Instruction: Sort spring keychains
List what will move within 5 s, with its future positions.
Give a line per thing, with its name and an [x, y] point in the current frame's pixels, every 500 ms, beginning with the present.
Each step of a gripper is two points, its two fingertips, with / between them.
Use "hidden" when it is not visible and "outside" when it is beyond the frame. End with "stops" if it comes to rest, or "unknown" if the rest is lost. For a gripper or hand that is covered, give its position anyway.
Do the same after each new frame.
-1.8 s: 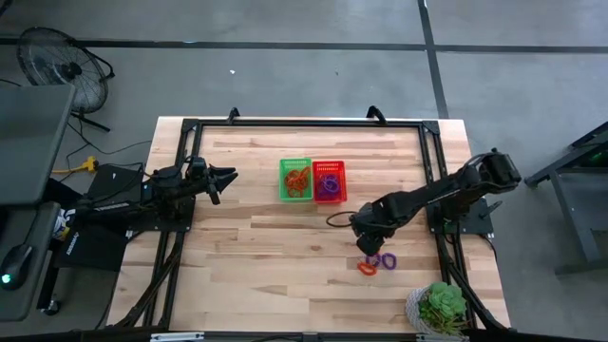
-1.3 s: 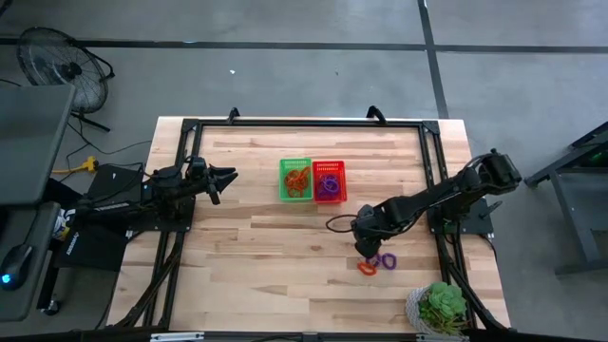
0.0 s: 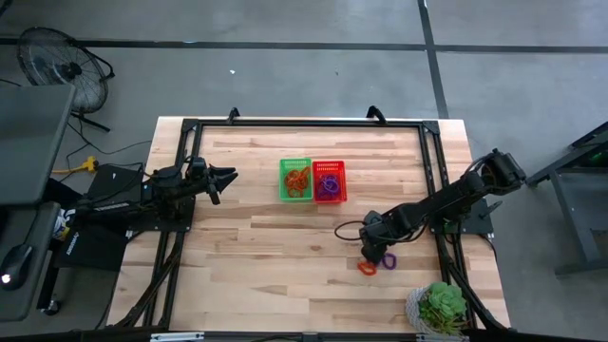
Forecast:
orange spring keychain: hidden hidden hidden [334, 234] [308, 211] [303, 172] hidden hidden hidden [295, 186] [295, 186]
robot's right gripper: [375, 246]/[381, 239] [378, 241]/[379, 240] [366, 240]/[367, 239] [338, 236]/[339, 235] [310, 210]/[310, 210] [306, 170]/[307, 169] [301, 175]/[301, 175] [298, 179]/[299, 179] [299, 180]/[301, 178] [301, 184]/[308, 178] [327, 195]/[333, 189]

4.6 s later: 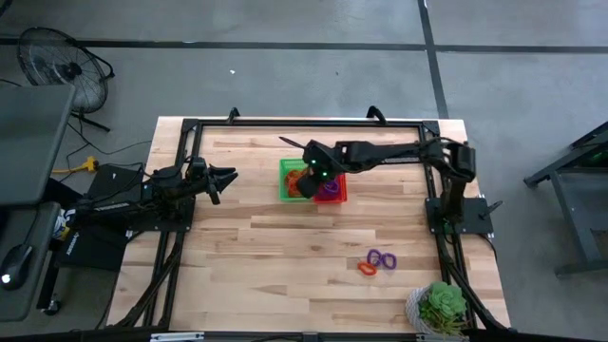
orange spring keychain: [367, 269] [367, 269] [367, 269] hidden hidden hidden hidden hidden hidden [334, 255] [320, 226]
robot's right gripper: [304, 184]/[311, 179] [333, 201]/[338, 195] [354, 230]/[359, 222] [369, 254]/[375, 246] [370, 265]/[372, 255] [364, 267]/[366, 257] [364, 269]/[364, 259] [363, 269]/[363, 261] [363, 268]/[363, 267] [347, 262]/[348, 261] [310, 228]/[311, 227]

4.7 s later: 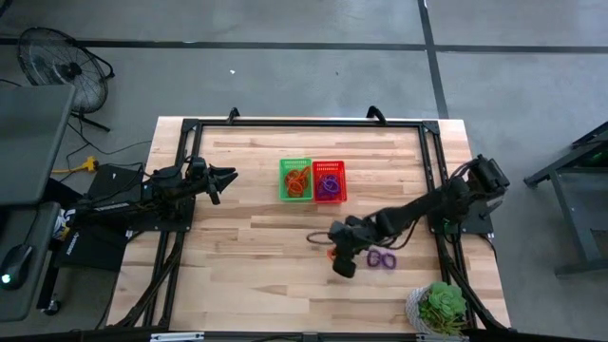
orange spring keychain: [334, 255] [310, 206] [295, 178] stops
robot's right gripper: [333, 254]/[334, 253] [301, 204]/[302, 202] [291, 173]/[292, 172] [291, 182]/[292, 179] [291, 175]/[295, 170] [307, 176]/[313, 170] [344, 210]/[351, 205] [363, 248]/[371, 244] [366, 260]/[374, 257] [363, 261]/[371, 260] [365, 261]/[368, 260]

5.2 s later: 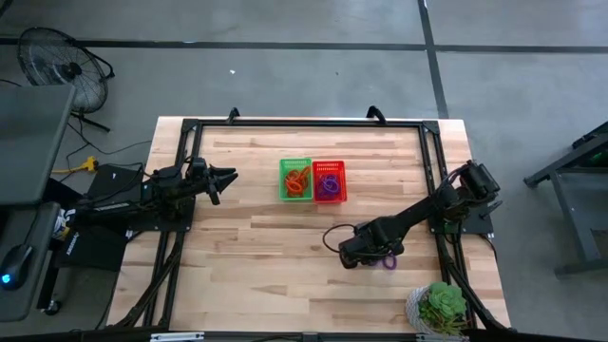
purple spring keychain: [374, 257] hidden [326, 181] hidden hidden hidden [323, 178] stops
robot's right gripper: [367, 260]/[367, 260] [356, 249]/[357, 249] [326, 199]/[327, 199] [322, 168]/[323, 167] [323, 172]/[325, 171] [321, 174]/[329, 171] [336, 176]/[343, 173] [348, 199]/[355, 194] [357, 235]/[363, 229] [373, 254]/[378, 246] [384, 262]/[393, 258]

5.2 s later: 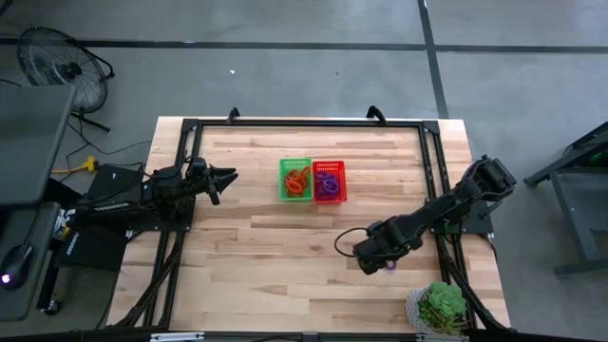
purple spring keychain: [389, 261] [389, 261] [389, 261] [389, 261] hidden hidden [325, 171] stops
robot's right gripper: [384, 262]/[392, 258] [380, 265]/[388, 261] [381, 266]/[389, 262] [384, 265]/[386, 264] [368, 255]/[368, 254] [329, 205]/[330, 205] [328, 173]/[328, 172] [328, 175]/[332, 170] [351, 168]/[354, 162] [368, 197]/[367, 193] [379, 200]/[379, 200]

